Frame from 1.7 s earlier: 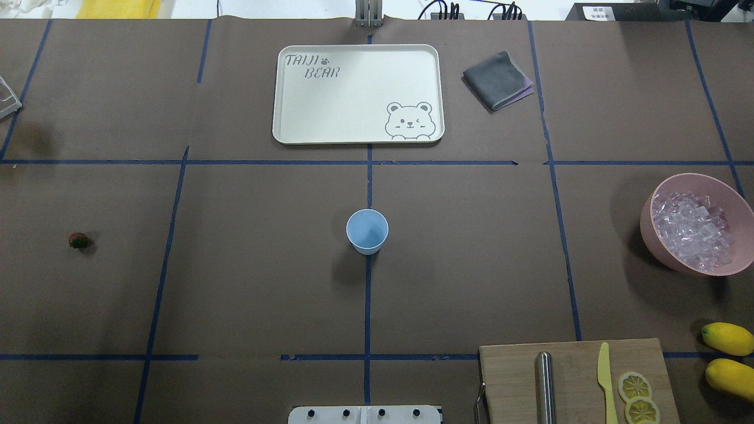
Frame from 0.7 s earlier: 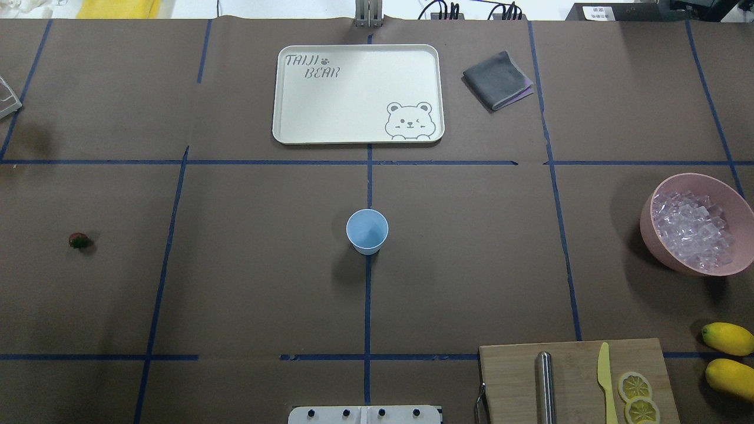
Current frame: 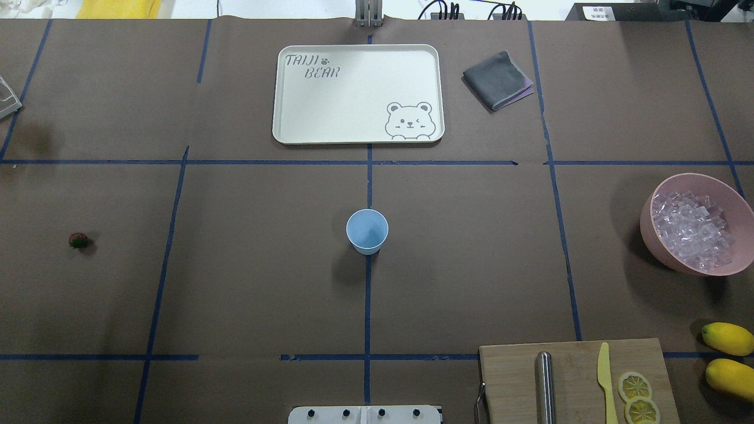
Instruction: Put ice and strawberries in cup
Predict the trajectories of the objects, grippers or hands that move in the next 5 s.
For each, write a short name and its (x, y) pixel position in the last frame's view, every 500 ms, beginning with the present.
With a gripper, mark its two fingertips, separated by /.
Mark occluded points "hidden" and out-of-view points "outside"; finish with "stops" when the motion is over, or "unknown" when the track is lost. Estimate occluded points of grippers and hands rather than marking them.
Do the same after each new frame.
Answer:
robot's right gripper: outside outside outside outside (737, 199)/outside (722, 194)/outside (709, 196)/(748, 187) (692, 201)/(730, 194) (686, 210)/(721, 203) (682, 215)/(712, 209) (686, 215)/(702, 211)

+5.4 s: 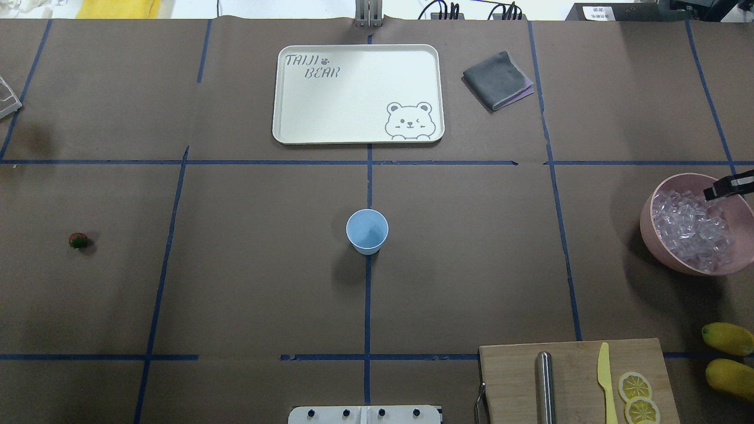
clear ice cube: (708, 198) (703, 165) (645, 162) (530, 175) (452, 188) hidden hidden hidden hidden (365, 236) (365, 236)
robot's right gripper: (704, 197)/(715, 195) (708, 160)/(720, 158) (641, 158)/(651, 155) (522, 165)/(536, 164) (406, 193)/(422, 192) (357, 221)/(371, 220) (358, 232)/(372, 231) (359, 223)/(372, 221) (358, 223)/(375, 220) (345, 221)/(393, 214) (407, 192)/(455, 179)

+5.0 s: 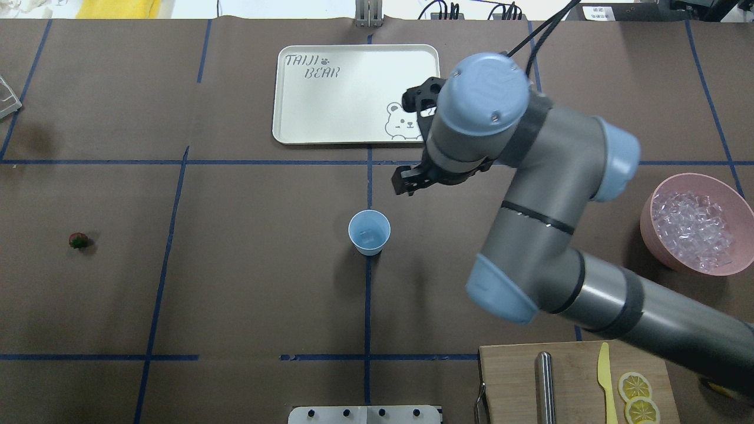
robot's right gripper: (408, 191)/(456, 179) (526, 168)/(568, 146) (628, 177)/(665, 154) (688, 204)/(724, 183) (712, 220)/(748, 201) (703, 216)/(739, 202) (693, 219)/(726, 208) (696, 229)/(725, 220) (701, 234)/(728, 226) stops

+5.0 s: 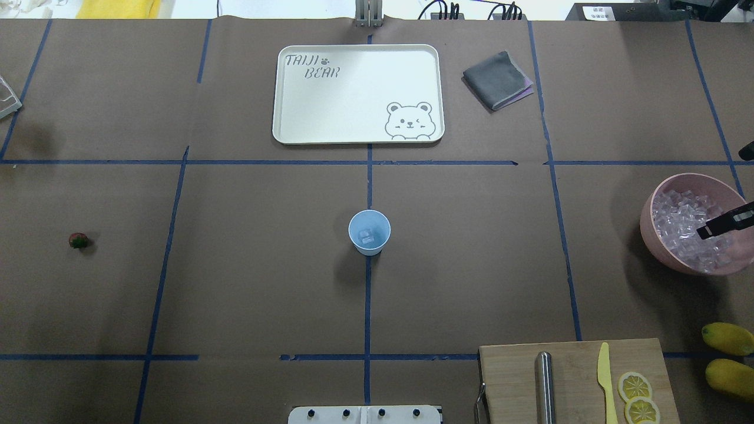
clear ice cube: (706, 237) (706, 237) (706, 236) (710, 217) (687, 192) (608, 178) (498, 194) (444, 209) (398, 224) (370, 234) (372, 236)
robot's right gripper: (699, 235)/(723, 227) (699, 235)/(719, 228) (705, 235)/(714, 231) (711, 214)/(720, 210) (701, 189)/(711, 185) (605, 172)/(616, 169) (490, 189)/(502, 187) (403, 212)/(416, 211) (367, 226)/(380, 225) (352, 226)/(380, 223) (346, 218)/(395, 213)

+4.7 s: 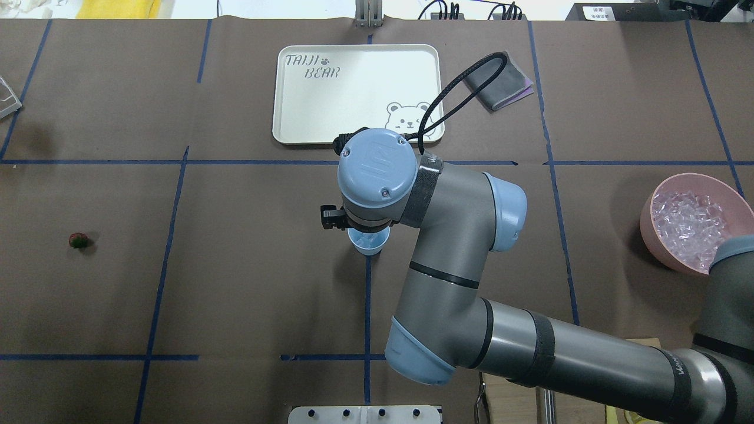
robot's right gripper: (346, 225)/(386, 221) (361, 207)/(410, 200) (448, 195)/(495, 182) (541, 184)/(587, 168) (624, 187)/(668, 171) (674, 212)/(715, 193) (670, 212)/(709, 195) (664, 220)/(700, 204) (668, 229)/(700, 215) (668, 234)/(695, 222) (674, 233)/(687, 228)

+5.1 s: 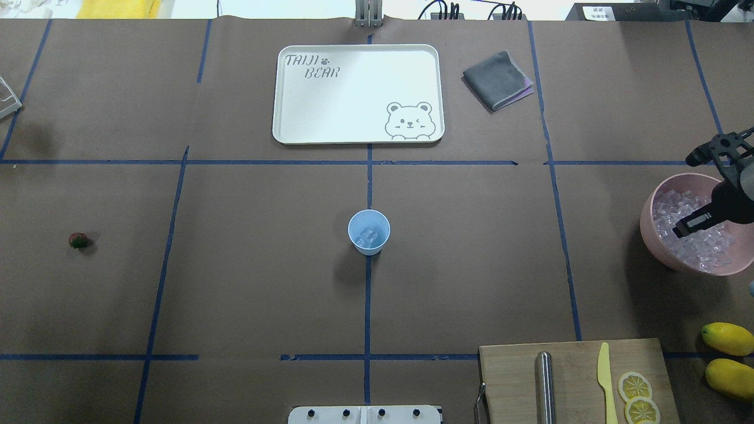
clear ice cube: (680, 237) (683, 215) (668, 171) (598, 161) (501, 181) (428, 207) (376, 239) (370, 240) stops
robot's right gripper: (676, 233)/(686, 229) (681, 210)/(691, 206) (661, 165)/(672, 160) (591, 153)/(601, 148) (484, 174)/(496, 170) (404, 203)/(417, 200) (374, 230)/(387, 227) (368, 228)/(380, 225) (364, 228)/(380, 224) (352, 218)/(399, 207) (428, 164)/(476, 149)

